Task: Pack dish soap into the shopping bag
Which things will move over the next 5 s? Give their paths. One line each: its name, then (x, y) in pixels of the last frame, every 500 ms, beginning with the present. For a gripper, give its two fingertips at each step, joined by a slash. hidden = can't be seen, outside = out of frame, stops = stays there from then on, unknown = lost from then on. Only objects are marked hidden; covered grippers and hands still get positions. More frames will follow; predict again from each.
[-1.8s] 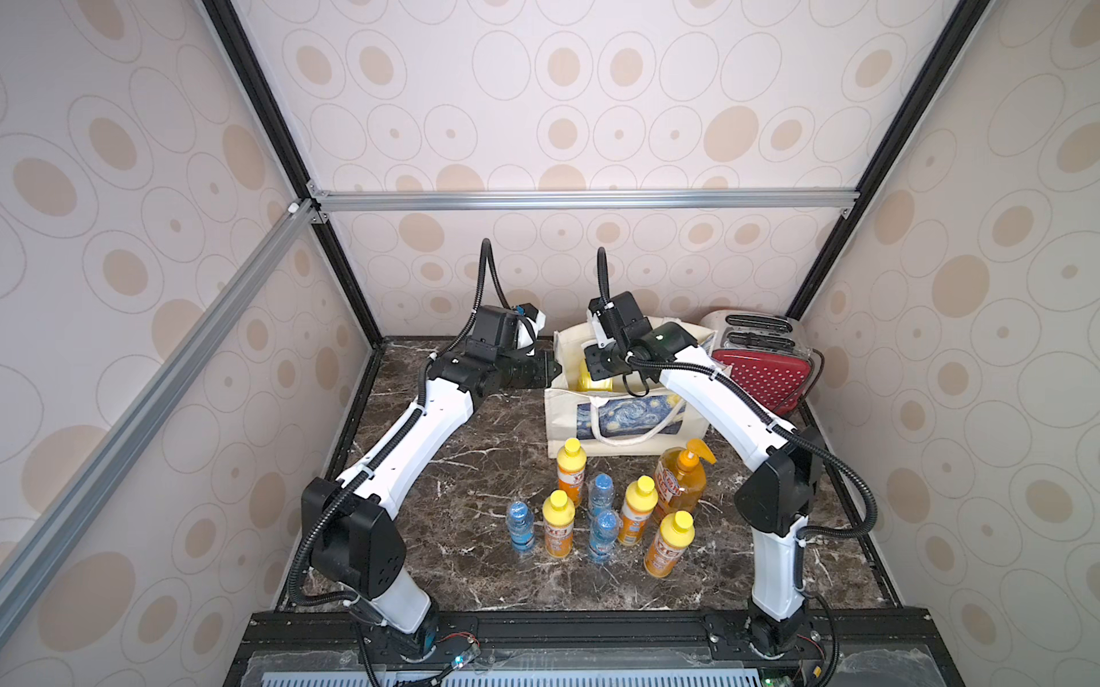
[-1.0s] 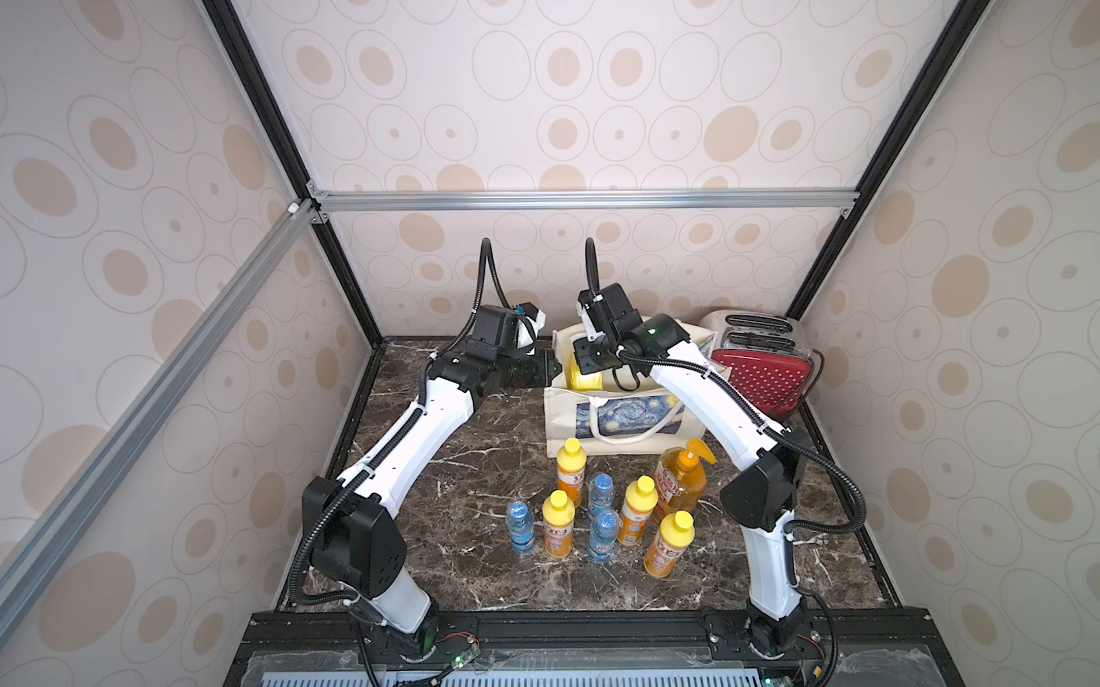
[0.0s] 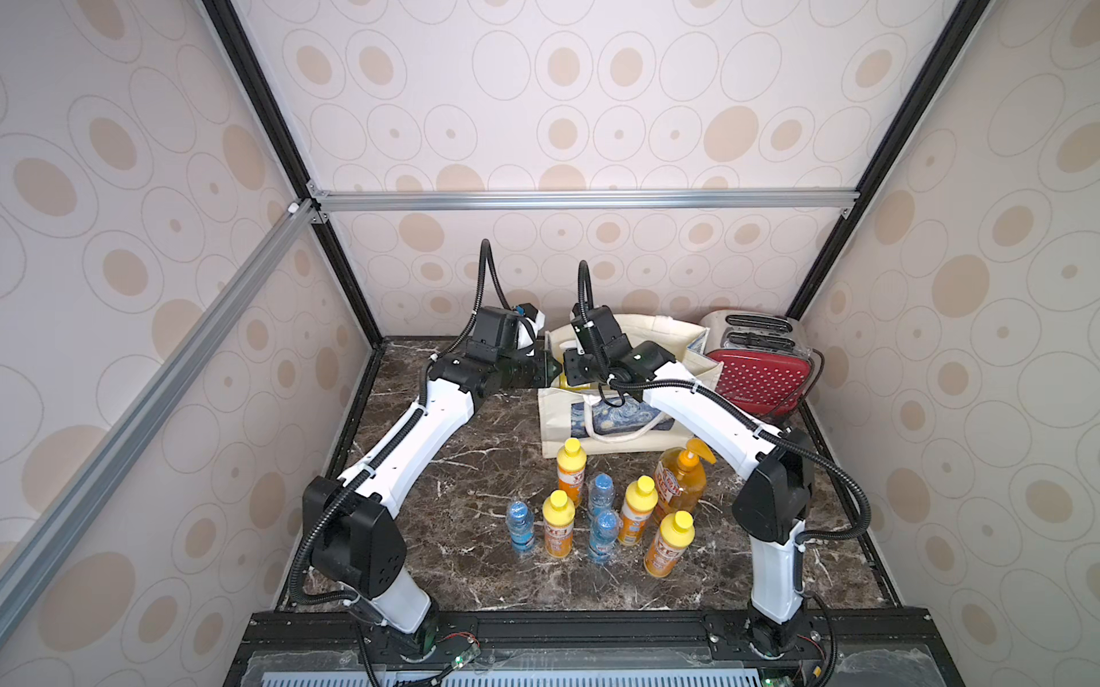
large orange pump soap bottle: (681, 477) (681, 477) (681, 477) (681, 477) (680, 477) (681, 476) (695, 474) (681, 422) (658, 355) (657, 326) (654, 343)
robot's left gripper: (556, 369)/(563, 369) (525, 364)/(556, 364) (513, 366)/(550, 369) (505, 382)/(543, 384) (514, 378)/(552, 381) stops
robot's right gripper: (566, 360)/(580, 357) (561, 322)/(599, 311) (663, 408)/(707, 388) (680, 470)/(722, 454) (673, 462)/(703, 455) (675, 454)/(690, 451) (690, 454)/(706, 450) (688, 391)/(705, 385) (663, 320)/(681, 314) (669, 274)/(687, 269) (648, 320)/(663, 316)

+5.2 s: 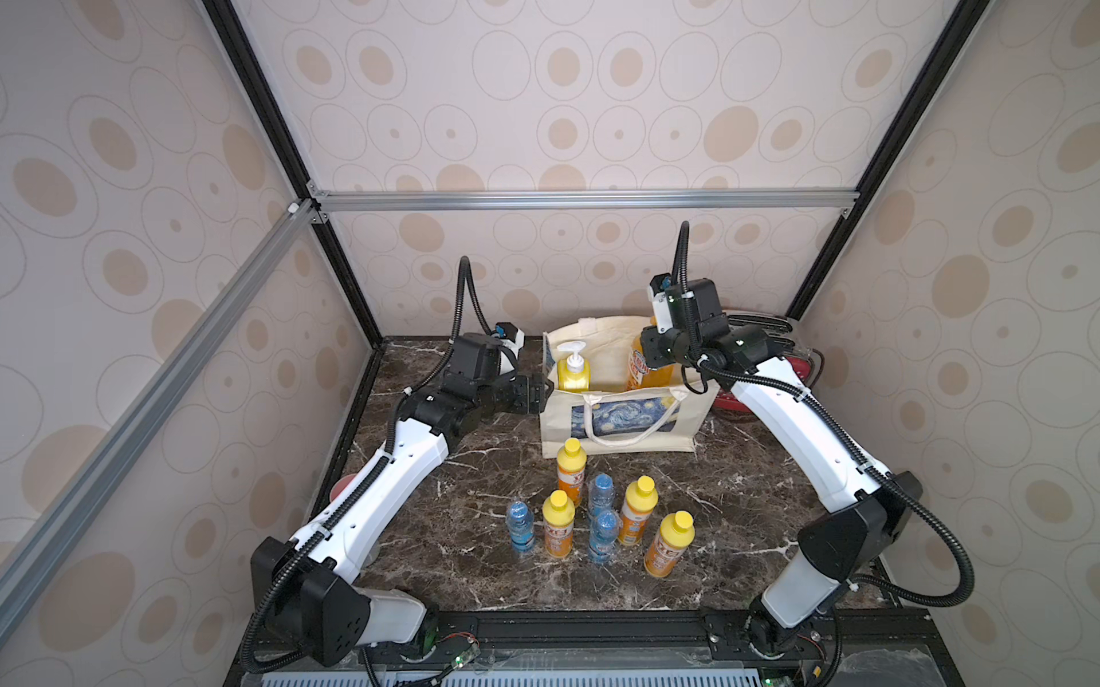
robot's left gripper: (518, 383)/(553, 387) (518, 384)/(552, 387) (518, 384)/(552, 387) (518, 385)/(552, 389) (517, 390)/(552, 393) (509, 383)/(547, 387) (512, 345)/(551, 344) (537, 378)/(559, 378) (542, 383)/(545, 383) (522, 382)/(552, 385) (473, 393)/(521, 394)
robot's right gripper: (644, 335)/(659, 331) (653, 343)/(668, 340) (643, 352)/(657, 351) (642, 358)/(661, 356) (634, 341)/(669, 337) (667, 314)/(716, 308) (679, 354)/(713, 350) (709, 370)/(709, 370) (717, 369)/(717, 369) (715, 369)/(740, 365) (672, 470)/(705, 449)

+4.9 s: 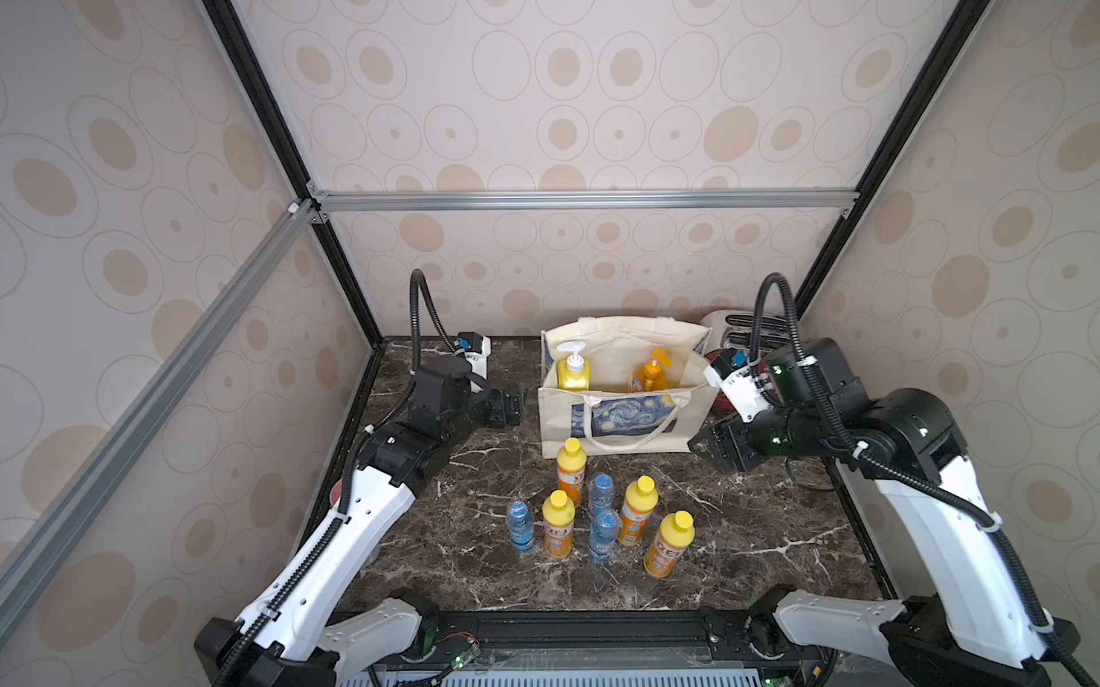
orange bottle with yellow cap: (636, 508) (636, 508) (636, 508) (636, 508) (638, 502) (638, 461) (641, 399) (639, 333) (607, 333) (606, 357) (602, 366)
robot's left gripper: (485, 386)/(529, 388) (459, 412)/(508, 411) (462, 410)/(510, 410) (469, 409)/(516, 410) (477, 405)/(524, 407) (490, 396)/(536, 400) (508, 397)/(548, 400) (519, 393)/(553, 395) (522, 381)/(557, 383) (529, 381)/(560, 382) (531, 381)/(560, 383)
robot's right gripper: (684, 446)/(717, 429) (644, 498)/(678, 469) (624, 508)/(656, 480) (619, 511)/(645, 490) (625, 509)/(645, 493) (630, 459)/(651, 440) (634, 390)/(658, 371) (629, 311)/(655, 299) (596, 311)/(619, 301) (598, 334)/(619, 326) (590, 342)/(610, 335)

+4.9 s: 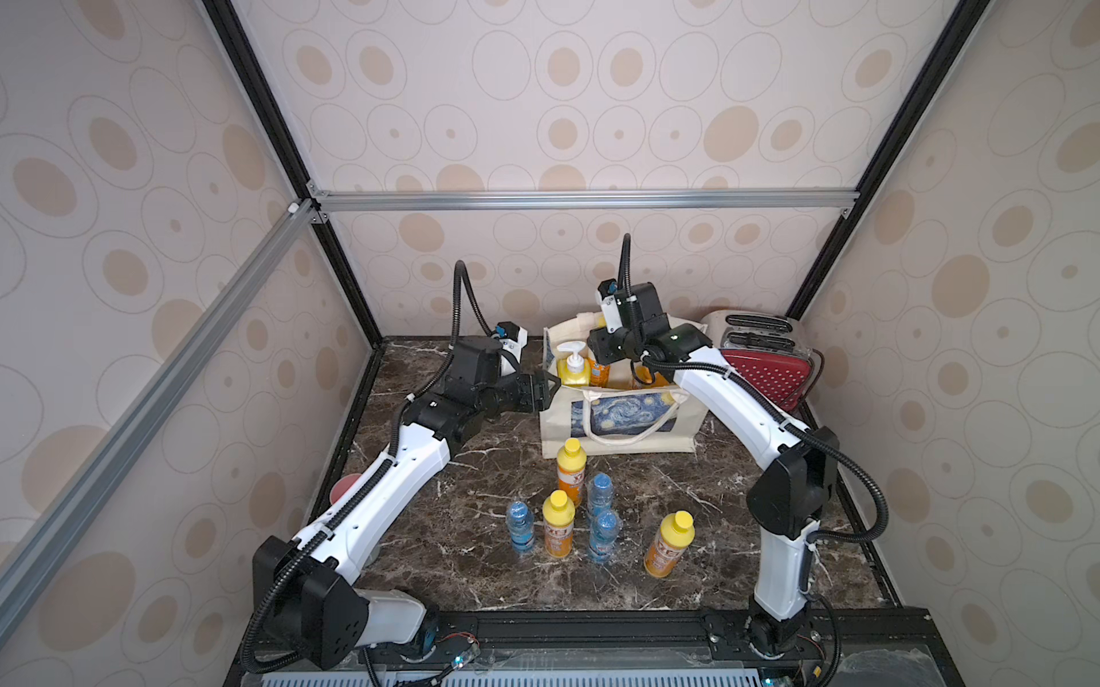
robot's left gripper: (531, 381)/(560, 383) (533, 382)/(560, 383) (533, 382)/(562, 384) (532, 383)/(563, 384) (514, 389)/(553, 392) (469, 417)/(516, 419) (464, 430)/(510, 429) stops
robot's right gripper: (590, 337)/(610, 330) (594, 361)/(614, 355) (591, 357)/(617, 351) (588, 342)/(622, 333) (620, 316)/(659, 302) (672, 434)/(709, 414) (680, 495)/(717, 475) (675, 509)/(711, 488) (666, 532)/(700, 503) (659, 549)/(690, 520) (653, 545)/(679, 521)

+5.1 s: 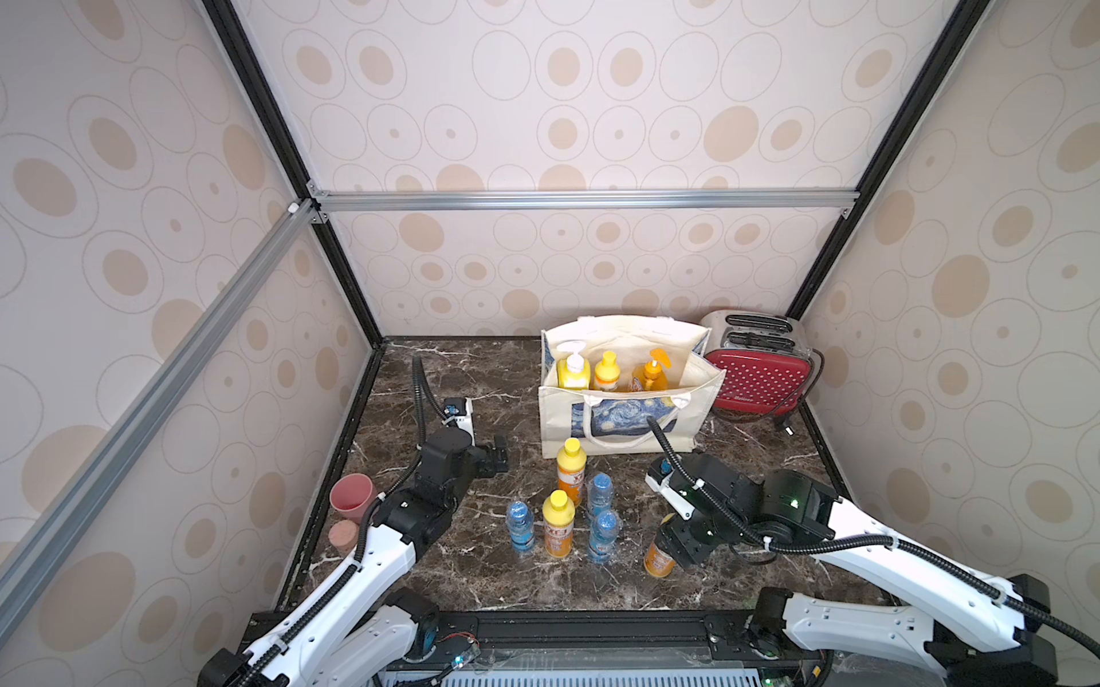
orange bottle with yellow cap: (669, 543) (671, 544) (674, 531) (670, 499) (655, 442) (641, 386) (643, 342) (646, 336) (637, 348) (632, 361) (628, 373)
robot's right gripper: (652, 543)/(678, 521) (654, 535)/(673, 520) (656, 524)/(676, 510) (652, 503)/(673, 488) (649, 469)/(671, 454) (631, 393)/(655, 376) (640, 325)/(665, 313) (637, 318)/(660, 310) (623, 329)/(644, 322) (617, 340)/(636, 333) (614, 359)/(632, 353)

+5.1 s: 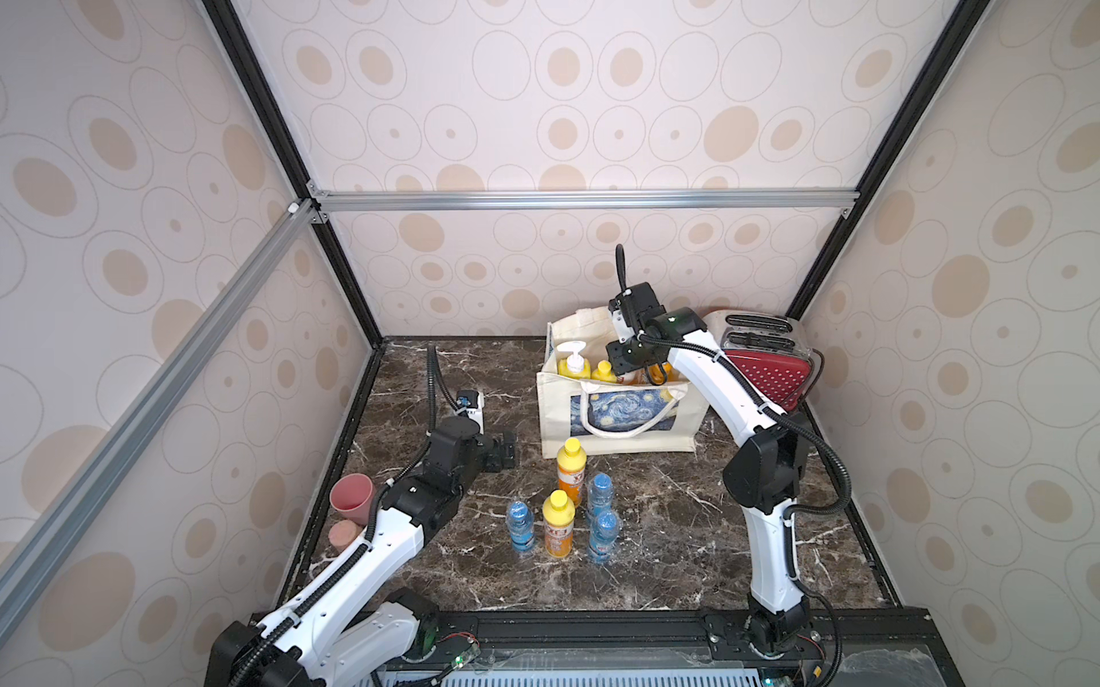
orange bottle with yellow cap: (627, 374) (627, 378) (626, 404) (624, 428) (626, 436) (626, 440) (626, 448) stops
robot's left gripper: (469, 430)/(515, 431) (469, 430)/(515, 431) (471, 428)/(516, 430) (494, 379)/(540, 382) (521, 389)/(563, 393) (532, 396)/(573, 402) (533, 396)/(573, 403) (533, 396)/(573, 403) (526, 395)/(568, 404) stops
robot's right gripper: (614, 360)/(632, 354) (612, 355)/(642, 346) (626, 312)/(661, 302) (652, 391)/(673, 382) (630, 444)/(658, 430) (616, 463)/(648, 452) (612, 464)/(640, 456) (615, 466)/(632, 462) (621, 448)/(621, 448) (620, 450)/(639, 446) (614, 461)/(639, 458)

